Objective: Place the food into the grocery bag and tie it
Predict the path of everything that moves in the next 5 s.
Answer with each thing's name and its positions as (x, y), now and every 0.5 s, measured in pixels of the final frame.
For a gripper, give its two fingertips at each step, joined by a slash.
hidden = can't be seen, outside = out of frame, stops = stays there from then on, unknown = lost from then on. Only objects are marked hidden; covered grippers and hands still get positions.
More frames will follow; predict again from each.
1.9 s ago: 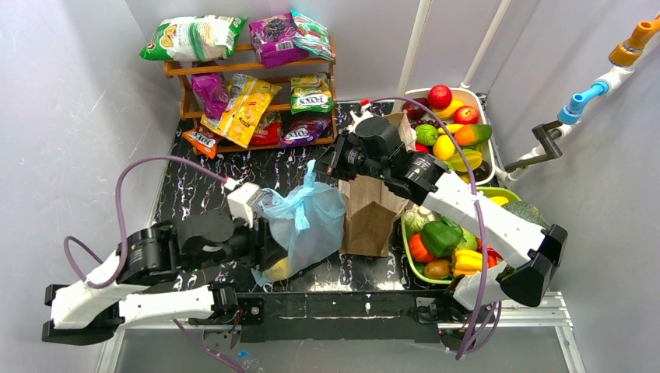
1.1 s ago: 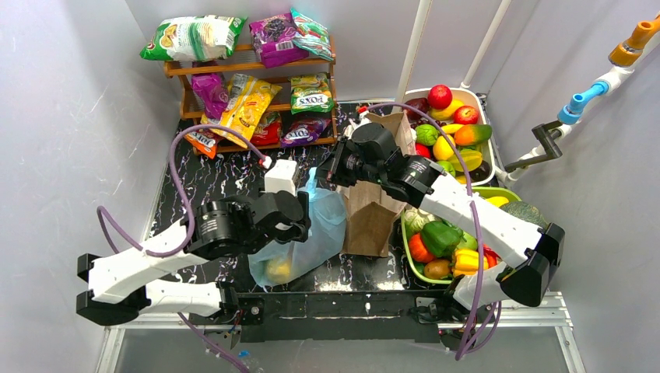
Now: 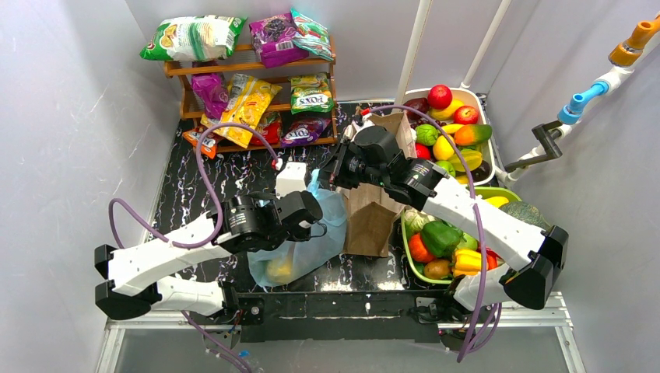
robot's left gripper: (298, 223)/(308, 224) (301, 224)/(301, 224) (283, 239)/(283, 239) (270, 259)/(270, 259) (277, 242)/(294, 247) (283, 223)/(297, 227) (295, 221)/(304, 223) (299, 226)/(308, 227) (295, 231)/(302, 231) (306, 229)/(306, 229) (300, 232)/(300, 232)

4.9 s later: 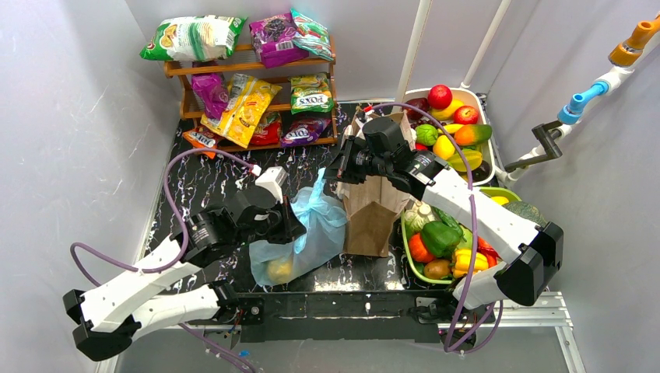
light blue plastic bag: (300, 232) (298, 232) (295, 233) (294, 233) (299, 217) stops
robot's left gripper: (305, 229)/(305, 229) (289, 234)/(289, 234) (279, 241)/(279, 241) (268, 248)/(268, 248) (246, 269)/(246, 269) (256, 246)/(277, 247) (283, 202)/(313, 212) (250, 161)/(285, 162) (219, 147)/(245, 132) (218, 142)/(233, 123) (226, 140)/(238, 121)
robot's right gripper: (323, 173)/(323, 173) (323, 179)/(323, 179) (324, 181)/(324, 181) (325, 180)/(325, 180) (344, 157)/(344, 157) (341, 164)/(341, 164) (343, 162)/(360, 165) (359, 167)/(377, 170) (366, 180)/(384, 183) (366, 190)/(384, 192) (365, 190)/(383, 193)

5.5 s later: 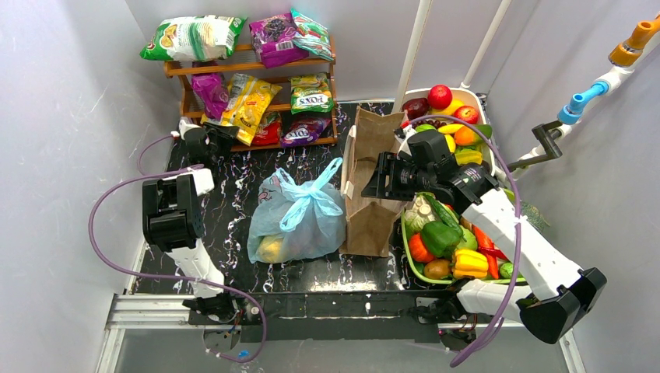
yellow Lay's chip bag: (242, 108) (246, 104) (245, 107) (234, 121) (241, 75) (313, 100) (381, 113) (389, 124) (390, 165) (373, 176) (380, 175)
robot's left gripper: (235, 131)/(237, 127) (237, 121)/(237, 121) (228, 101)/(228, 101) (226, 86)/(226, 86) (254, 61)/(254, 61) (326, 58)/(326, 58) (390, 90)/(390, 90) (400, 111)/(400, 111) (388, 149)/(388, 149) (372, 162)/(372, 162) (364, 153)/(387, 160)
robot's right gripper: (362, 192)/(380, 195) (362, 186)/(380, 189) (368, 182)/(385, 185) (375, 178)/(392, 180) (385, 164)/(406, 166) (425, 152)/(450, 158) (442, 153)/(468, 160) (438, 162)/(464, 168) (431, 167)/(456, 172) (425, 167)/(450, 173) (424, 167)/(448, 173)

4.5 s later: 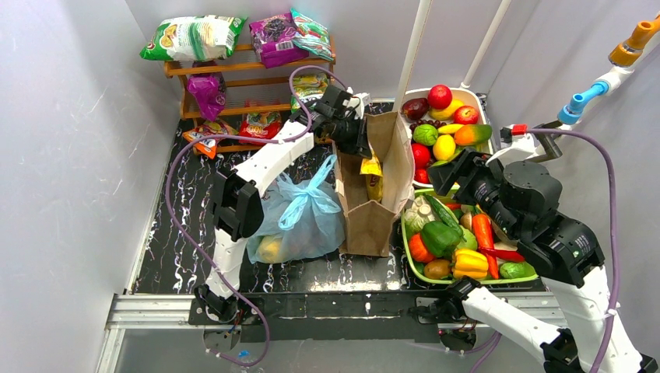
magenta snack pouch: (207, 95) (207, 95) (207, 95) (207, 95) (207, 95) (207, 95) (206, 96) (205, 99) (204, 102) (202, 107) (209, 109)
robot's left gripper: (372, 156)/(372, 156) (367, 161)/(385, 166) (348, 127)/(375, 136) (263, 103)/(294, 102) (220, 109)/(249, 102) (188, 116)/(219, 110) (181, 107)/(211, 102) (187, 98)/(209, 94) (200, 92)/(200, 92) (195, 105)/(195, 105) (191, 106)/(191, 106)
robot's right gripper: (428, 167)/(452, 173) (424, 168)/(448, 173) (423, 167)/(447, 173) (418, 167)/(441, 172) (411, 170)/(435, 174) (409, 176)/(432, 180) (407, 180)/(430, 183) stops

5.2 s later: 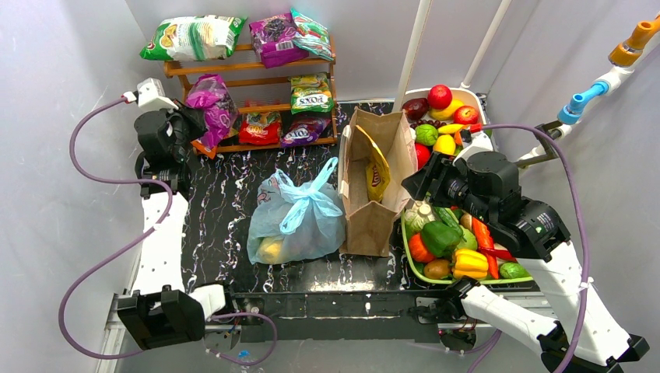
yellow Lay's chip bag: (374, 167) (374, 167) (374, 167) (374, 167) (375, 173) (370, 176) (366, 179) stops
magenta snack pouch: (211, 110) (246, 110) (284, 111) (347, 121) (383, 136) (377, 152) (372, 166) stops
robot's left gripper: (200, 108)/(200, 108) (232, 107)/(232, 107) (271, 105)/(271, 105) (344, 117)/(344, 117) (374, 128)/(374, 128) (372, 118)/(378, 119) (351, 115)/(383, 119) (331, 111)/(365, 115) (293, 146)/(324, 162) (292, 176)/(317, 195) (260, 199)/(287, 213)
robot's right gripper: (403, 180)/(425, 184) (403, 180)/(424, 184) (404, 179)/(425, 184) (412, 178)/(434, 184) (415, 180)/(437, 186) (415, 181)/(437, 187) (413, 183)/(435, 189) (406, 184)/(428, 190) (399, 183)/(422, 186) (385, 193)/(406, 189) (367, 200)/(380, 184)

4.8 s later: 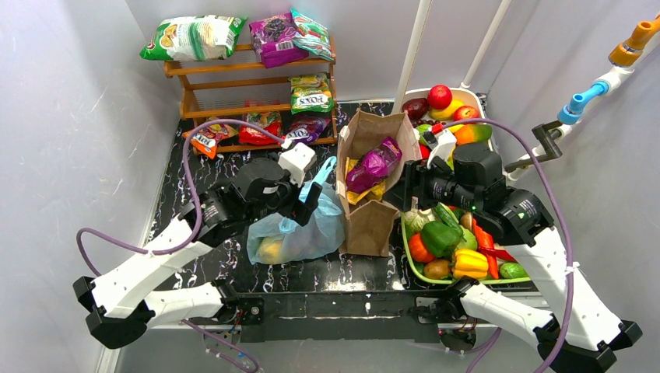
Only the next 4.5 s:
light blue plastic bag: (297, 216) (297, 216) (297, 216) (296, 217) (295, 218) (294, 219) (284, 206) (271, 188) (266, 153) (308, 98)
robot's left gripper: (292, 184)/(316, 202) (231, 206)/(263, 216) (184, 233)/(218, 232) (193, 230)/(226, 230) (189, 224)/(224, 223) (196, 220)/(232, 220) (196, 215)/(232, 216) (193, 206)/(230, 210) stops
robot's right gripper: (382, 195)/(402, 189) (360, 197)/(372, 179) (338, 195)/(343, 169) (321, 210)/(318, 179) (310, 210)/(306, 181) (308, 203)/(306, 189) (304, 203)/(304, 203) (281, 168)/(281, 168) (281, 102)/(281, 102) (338, 53)/(338, 53)

